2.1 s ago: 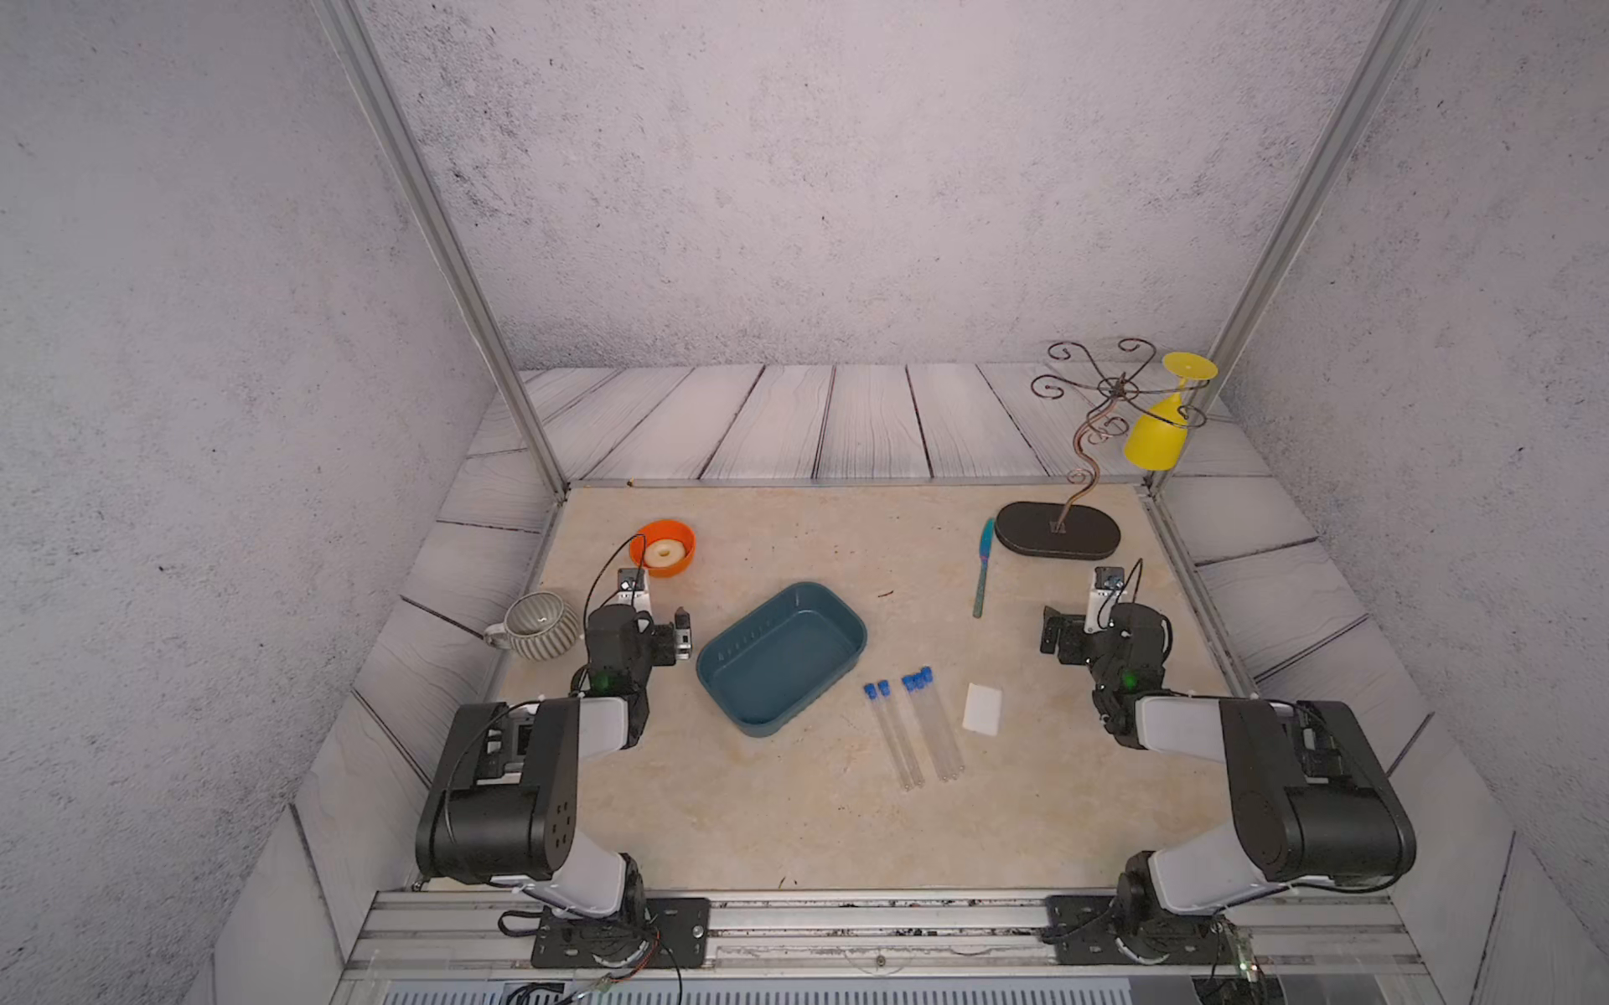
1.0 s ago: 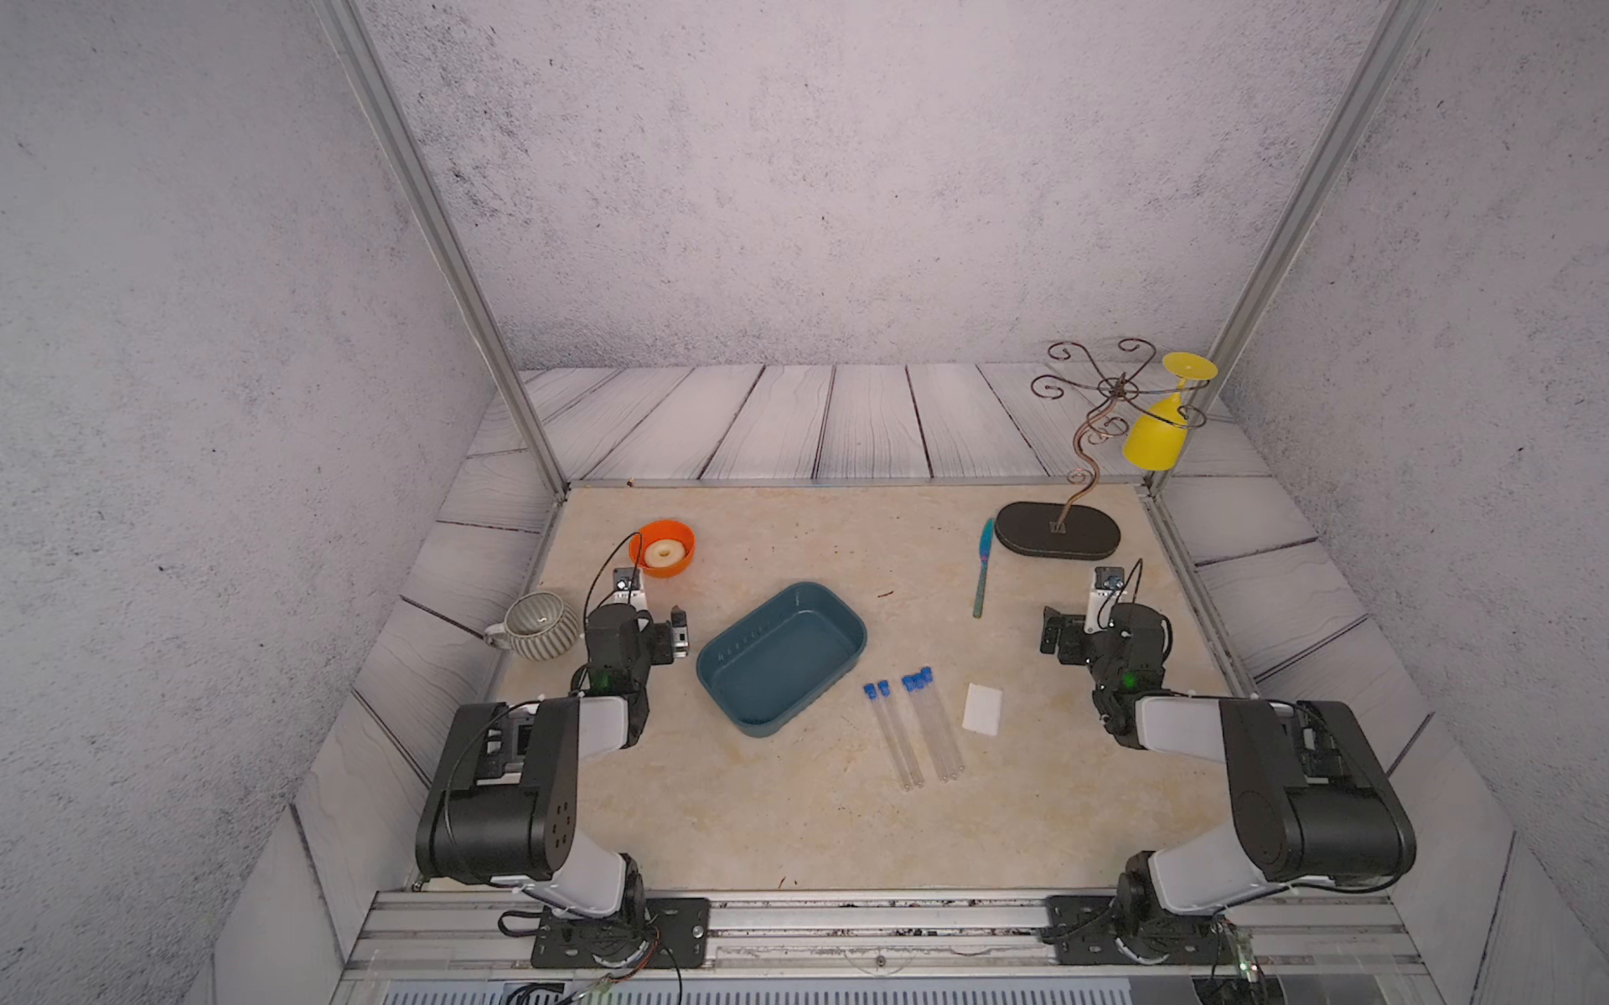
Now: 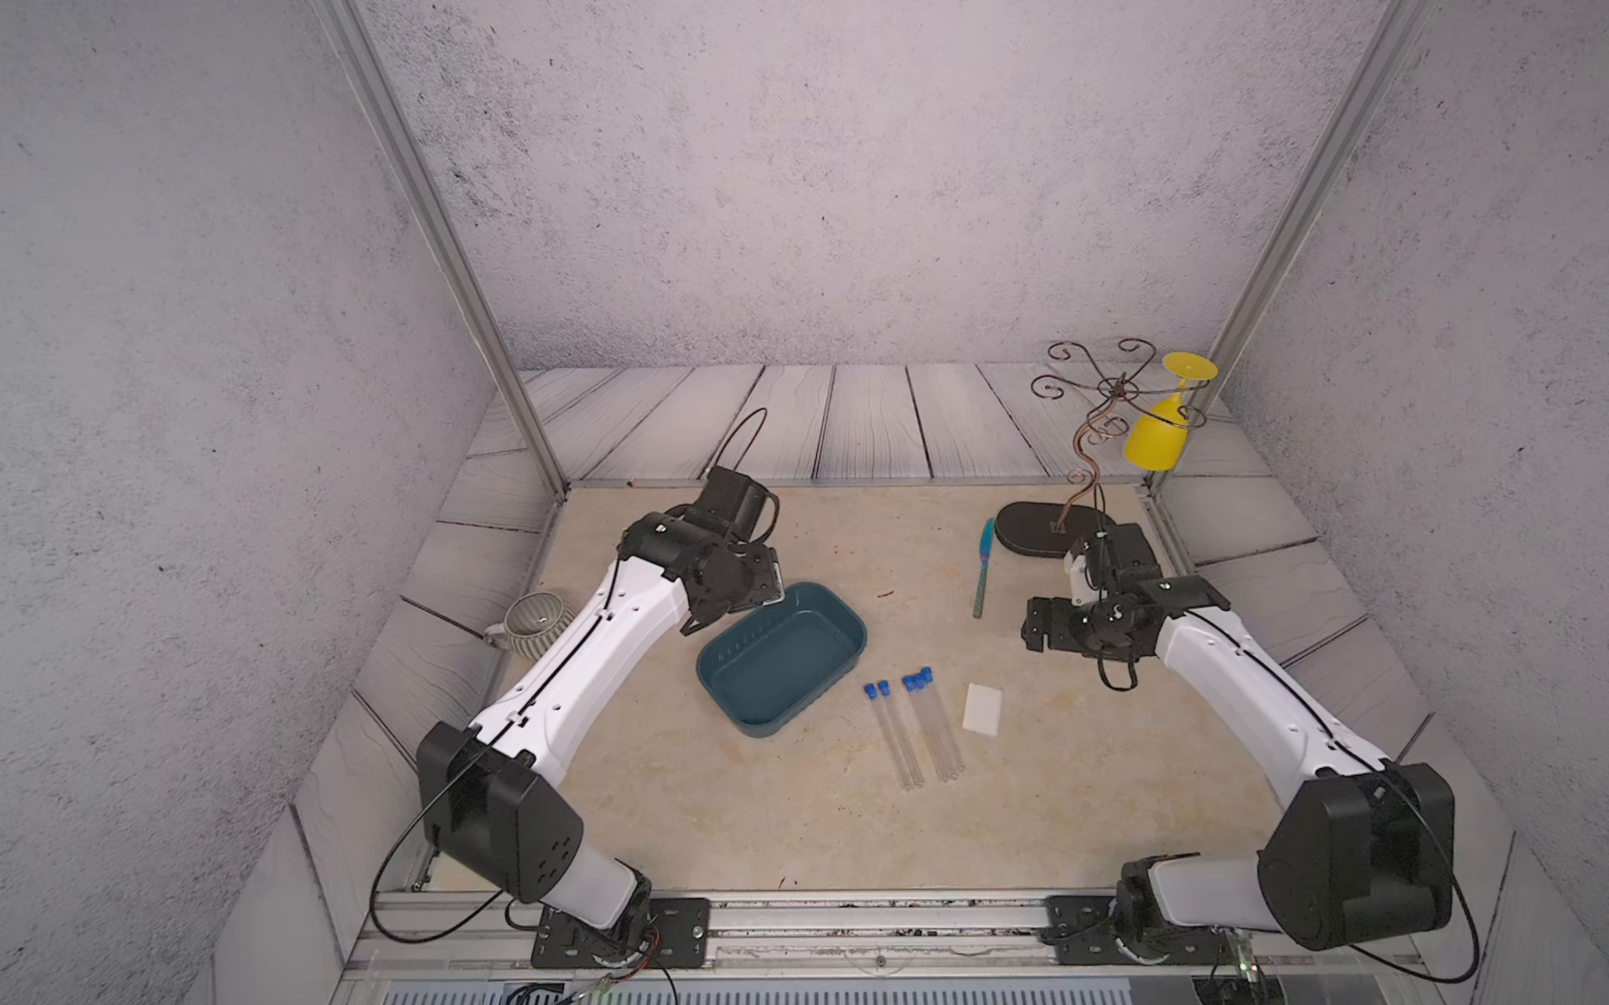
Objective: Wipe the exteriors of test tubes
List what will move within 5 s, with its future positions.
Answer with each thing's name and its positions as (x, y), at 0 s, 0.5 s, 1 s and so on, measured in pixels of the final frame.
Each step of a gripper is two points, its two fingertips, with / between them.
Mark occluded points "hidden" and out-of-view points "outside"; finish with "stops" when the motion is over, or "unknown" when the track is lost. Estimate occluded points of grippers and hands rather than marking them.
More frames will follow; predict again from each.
robot's left gripper: (728, 599)/(774, 587) (860, 686)/(903, 681) (876, 722)/(910, 715) (876, 741)/(901, 735) (870, 740)/(889, 736) (863, 732)/(881, 731) (874, 726)/(885, 726) (874, 727)/(884, 727) (874, 723)/(884, 723) (877, 712)/(887, 713) (875, 705)/(885, 705)
robot's right gripper: (1023, 633)/(1087, 641) (987, 708)/(1043, 710) (981, 715)/(1037, 718) (984, 722)/(1040, 727) (987, 730)/(1045, 736) (988, 735)/(1046, 740) (990, 737)/(1048, 743) (978, 710)/(1035, 713) (969, 691)/(1011, 693) (967, 691)/(1012, 693) (978, 706)/(1020, 710)

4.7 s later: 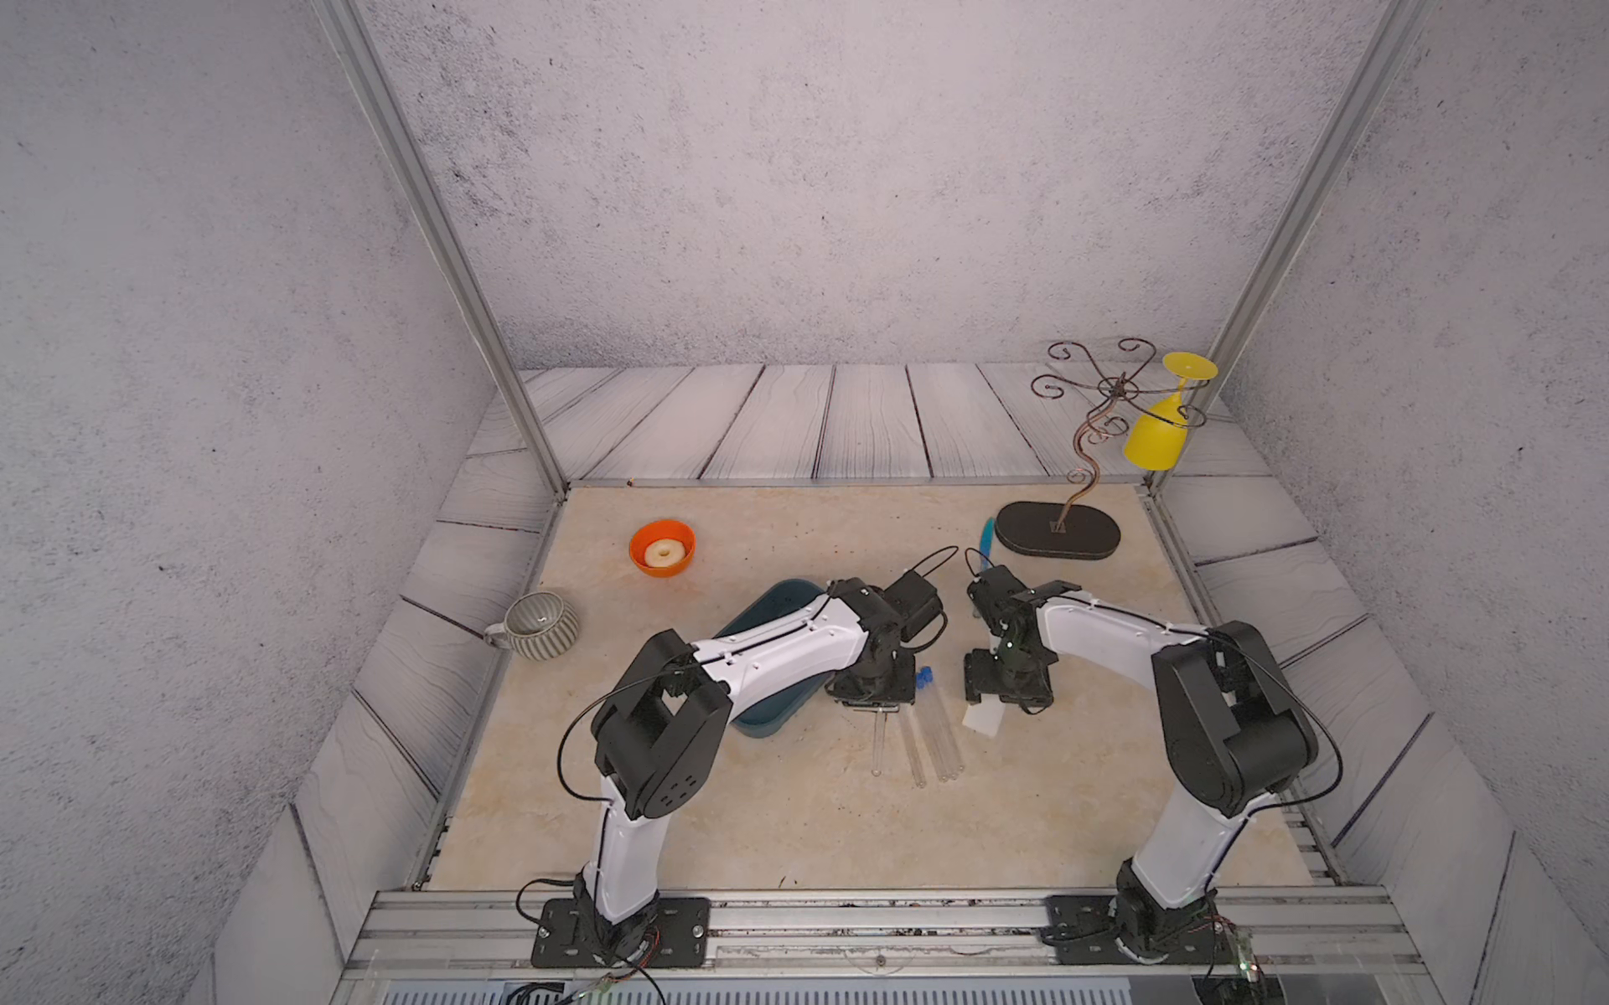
clear test tube with blue cap: (882, 721) (878, 717) (875, 711) (883, 683) (898, 665) stops
small white wipe: (986, 711) (988, 711) (991, 703) (967, 678) (938, 669) (921, 670) (918, 667) (918, 665) (919, 675) (918, 676) (918, 637)
robot's left gripper: (877, 708)/(887, 708) (873, 702)/(883, 703) (872, 694)/(883, 695) (880, 671)/(891, 672) (889, 648)/(900, 647) (897, 645)/(908, 643) (899, 637)/(910, 635) stops
robot's right gripper: (974, 700)/(1020, 704) (981, 704)/(1012, 708) (989, 703)/(991, 703) (967, 683)/(968, 683) (941, 668)/(941, 669) (914, 663)/(915, 663) (914, 689)/(915, 689) (909, 664)/(909, 664) (915, 670)/(915, 671) (913, 690)/(914, 691) (922, 664)/(923, 664)

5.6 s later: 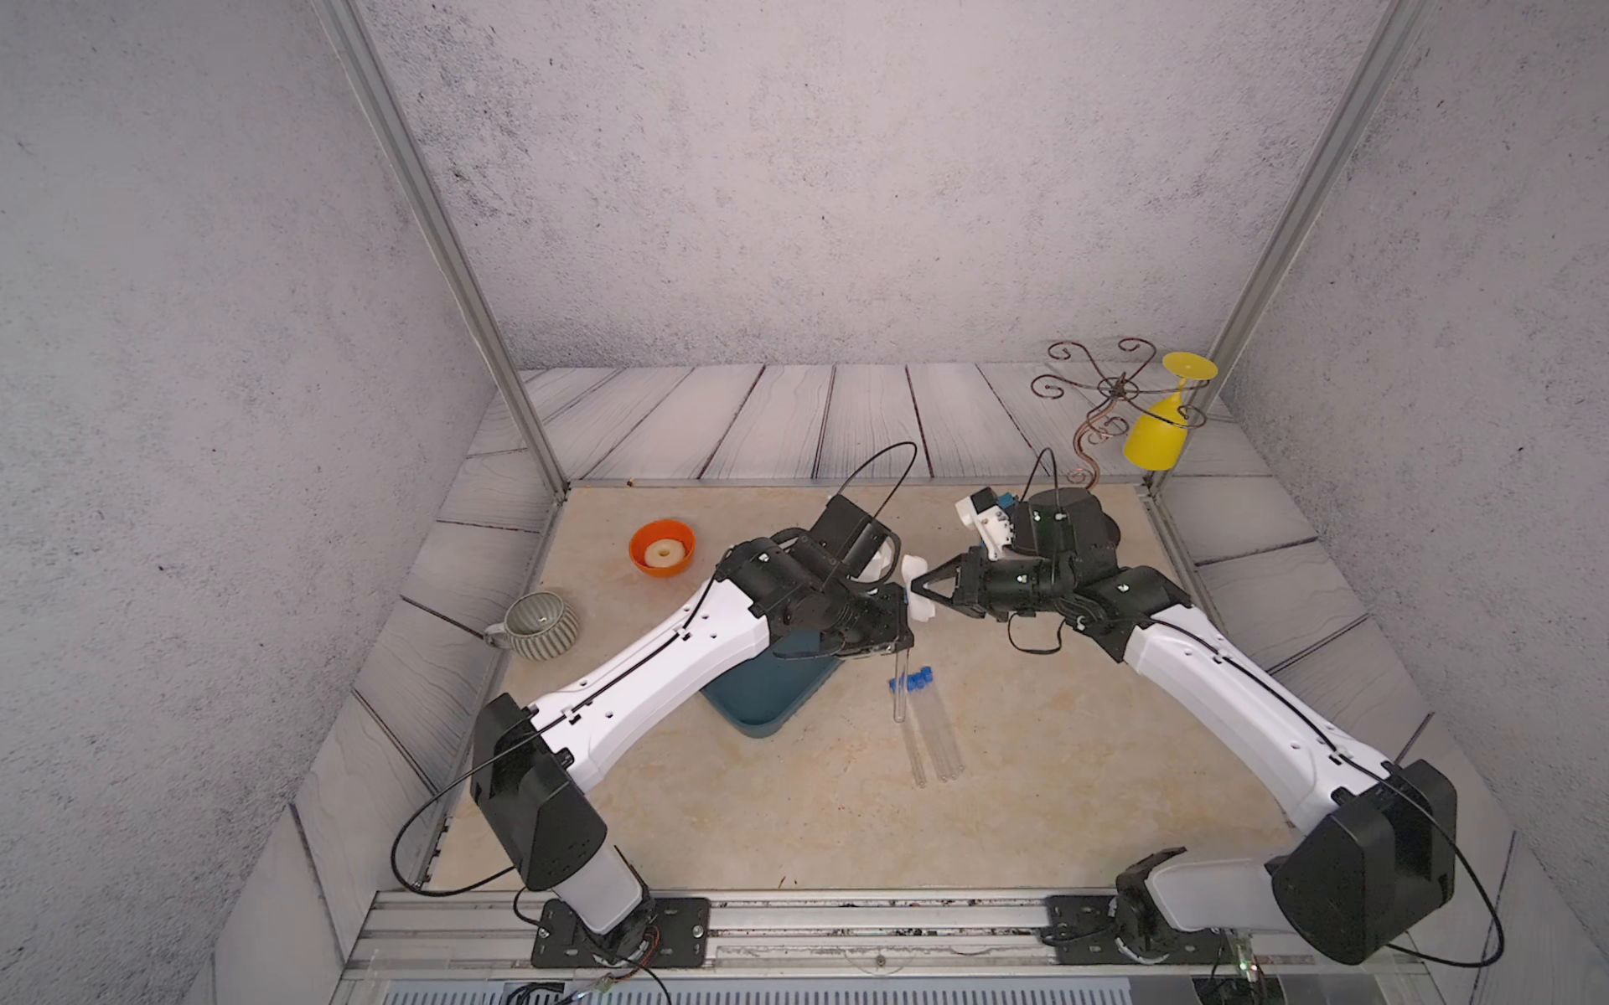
clear test tube with blue cap: (902, 661) (898, 658) (895, 653) (898, 647) (899, 645) (902, 640) (902, 631) stops
small white wipe: (918, 588) (913, 595) (920, 616) (921, 615) (924, 612) (936, 627) (921, 660) (909, 672) stops
robot's left gripper: (900, 643)/(911, 642) (898, 647)/(909, 645) (896, 649)/(906, 648) (901, 642)/(912, 641) (904, 641)/(914, 640) (906, 633)/(916, 631) (904, 619)/(914, 617) stops
robot's right gripper: (912, 587)/(913, 588) (907, 594)/(908, 595) (917, 614)/(917, 614) (911, 619)/(912, 619) (916, 601)/(917, 601) (932, 628)/(932, 629) (924, 664)/(924, 665) (897, 664)/(898, 665) (913, 680)/(914, 680) (902, 673)/(902, 673) (899, 662)/(900, 662)

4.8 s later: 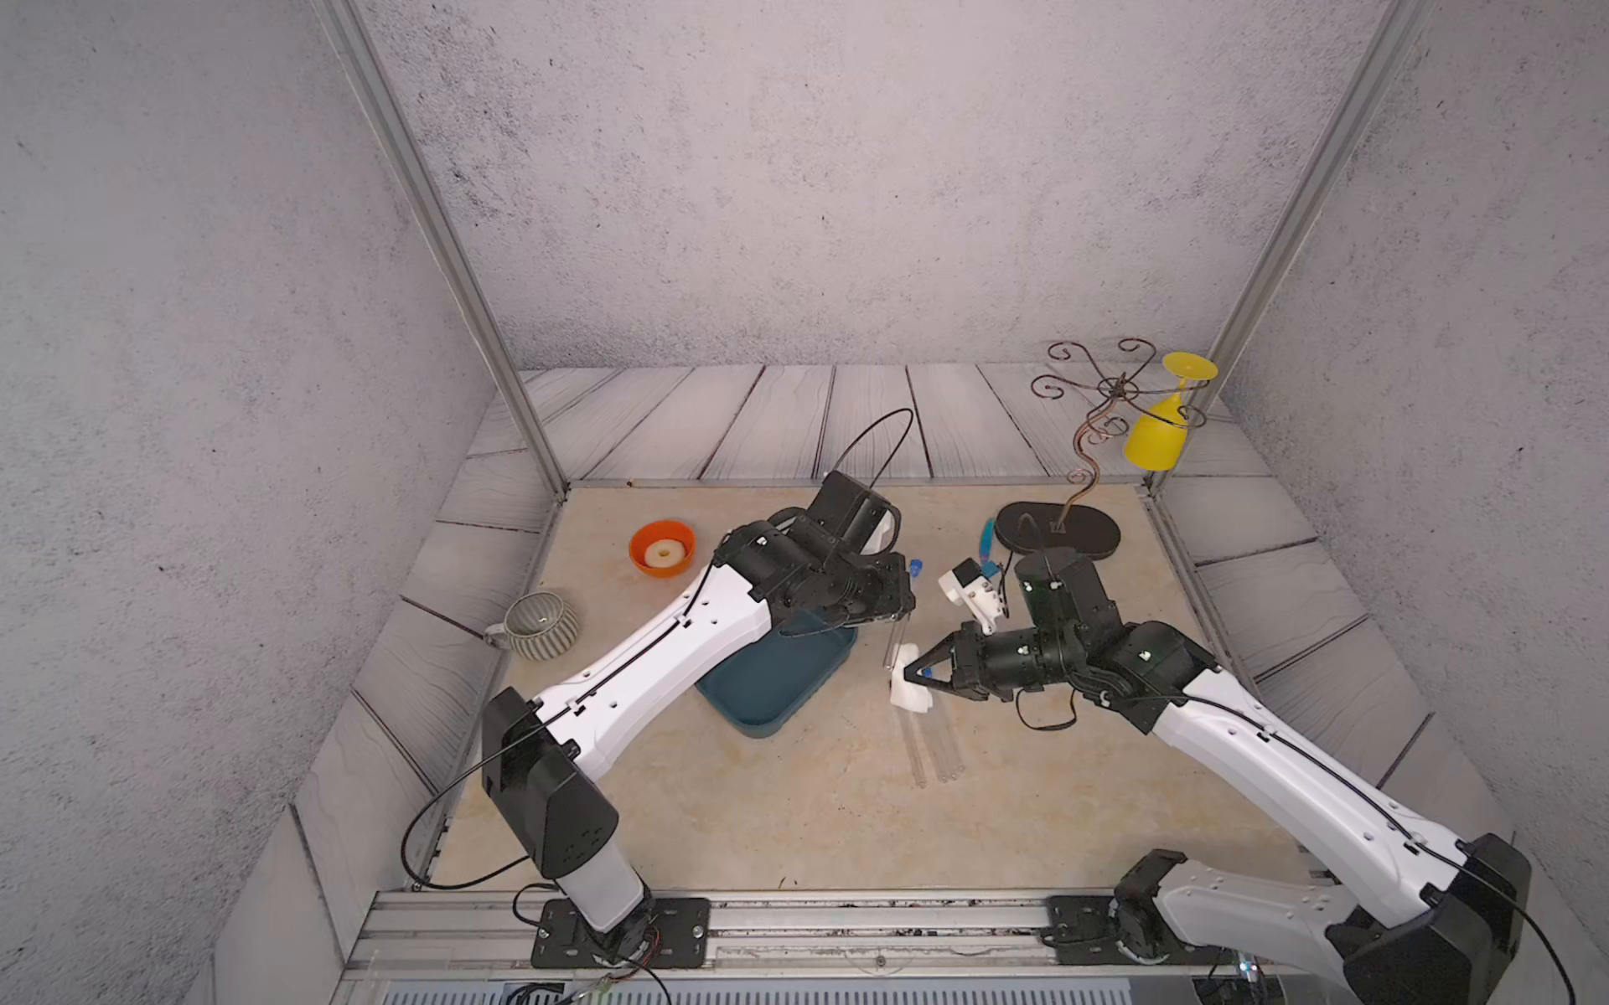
robot's right gripper: (906, 674)/(907, 674) (899, 661)/(899, 661) (894, 671)/(895, 672) (889, 653)/(890, 653) (897, 662)/(898, 663) (888, 664)/(889, 664) (882, 648)/(883, 648) (894, 630)/(895, 630) (894, 649)/(895, 649) (901, 648)/(902, 649) (889, 644)/(890, 644)

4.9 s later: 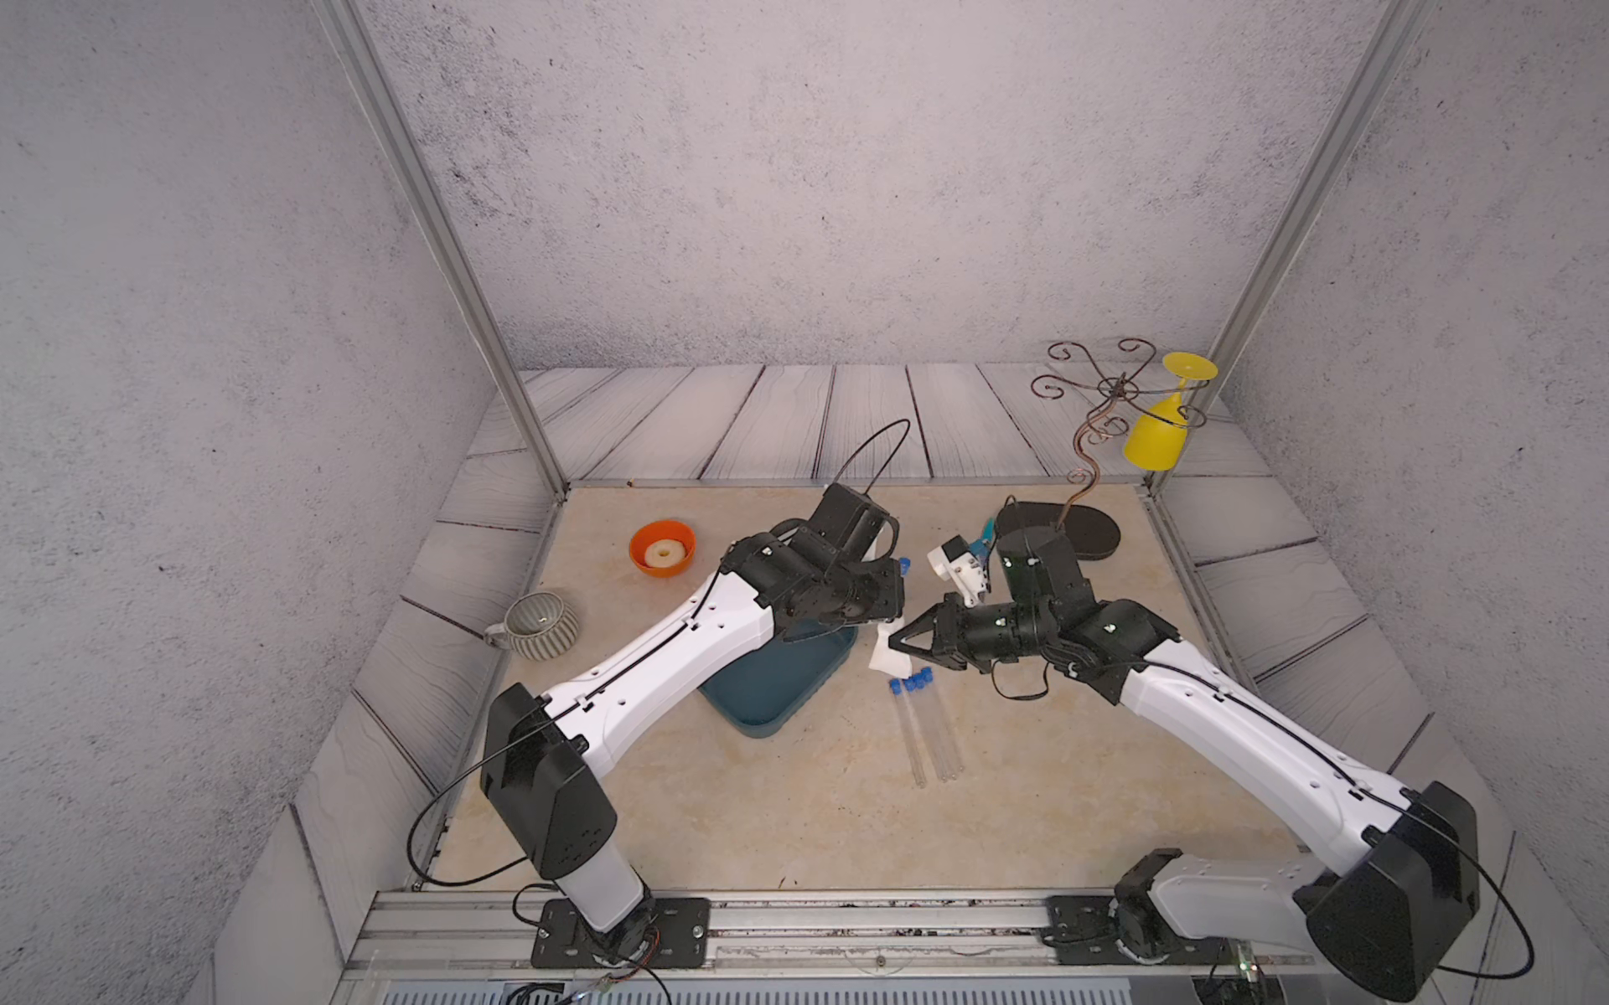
clear test tube with blue cap: (890, 613) (893, 608) (895, 608) (894, 610) (893, 612) (891, 613) (888, 613) (888, 613) (882, 611) (818, 626) (793, 656)
small white wipe: (893, 648) (898, 656) (912, 595) (914, 573) (913, 561) (913, 563) (913, 600) (913, 573) (915, 573) (976, 618) (1013, 666)
robot's left gripper: (891, 602)/(902, 601) (893, 596)/(903, 595) (895, 597)/(905, 596) (894, 593)/(904, 591) (893, 596)/(903, 595) (891, 600)/(901, 599) (889, 602)/(899, 601) (888, 602)/(899, 601) (882, 598)/(892, 597) (801, 606)/(810, 606) (785, 637)/(805, 641)
robot's right gripper: (891, 642)/(892, 642) (897, 652)/(898, 652) (920, 588)/(921, 588) (906, 568)/(907, 569) (917, 576)/(917, 576) (903, 557)/(904, 558) (910, 602)/(911, 602) (905, 568)/(905, 569) (913, 569)/(914, 570) (985, 626)/(985, 627) (1008, 667)/(1018, 672)

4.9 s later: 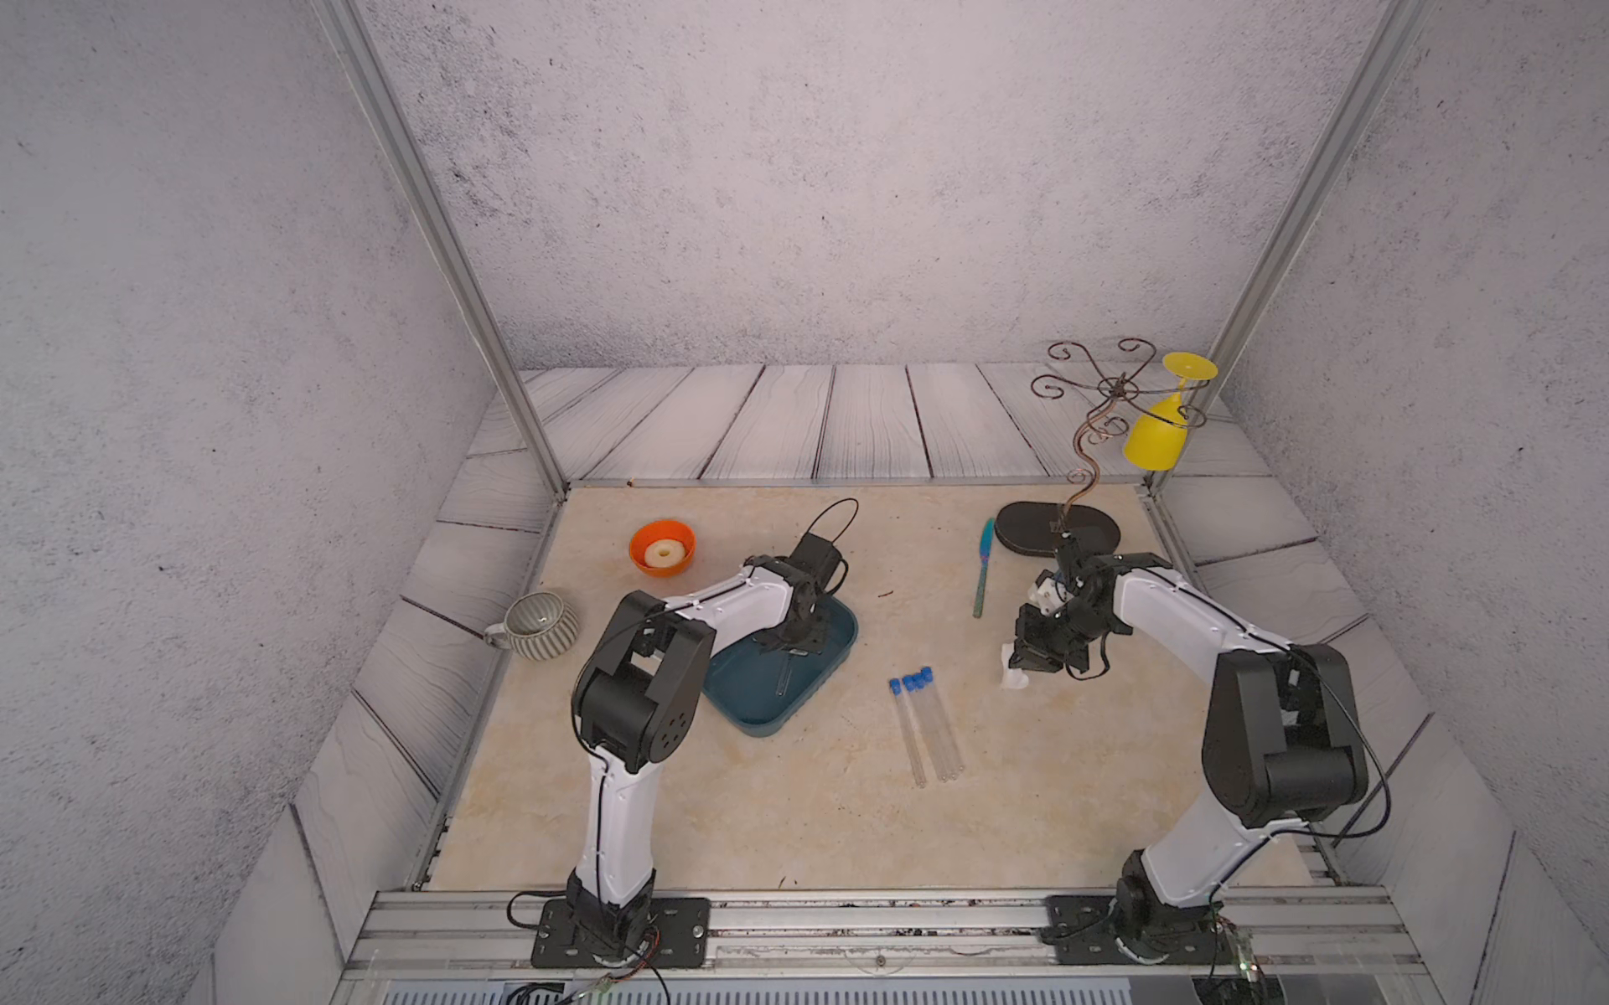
clear test tube with blue cap: (908, 731) (908, 731) (908, 731) (908, 731) (906, 733) (899, 734) (890, 734) (880, 734) (885, 720) (897, 685) (910, 646)
small white wipe: (1016, 666) (1001, 668) (1006, 668) (1002, 677) (999, 684) (997, 686) (997, 686) (996, 686) (989, 687) (967, 691) (940, 696)
robot's left gripper: (790, 643)/(799, 644) (763, 610)/(814, 613) (857, 662)/(897, 663) (888, 717)/(920, 716) (881, 706)/(906, 706) (883, 702)/(899, 703) (880, 703)/(891, 705) (881, 704)/(891, 705) (890, 690)/(900, 691) (896, 649)/(906, 648) (903, 607)/(912, 603)
robot's right gripper: (1010, 664)/(1013, 666) (998, 666)/(1034, 680) (1002, 666)/(1037, 678) (995, 678)/(1018, 683) (991, 683)/(1011, 687) (985, 684)/(1008, 687) (992, 685)/(1003, 686) (991, 688)/(996, 688) (993, 675)/(996, 676) (963, 707)/(966, 708) (931, 677)/(934, 678)

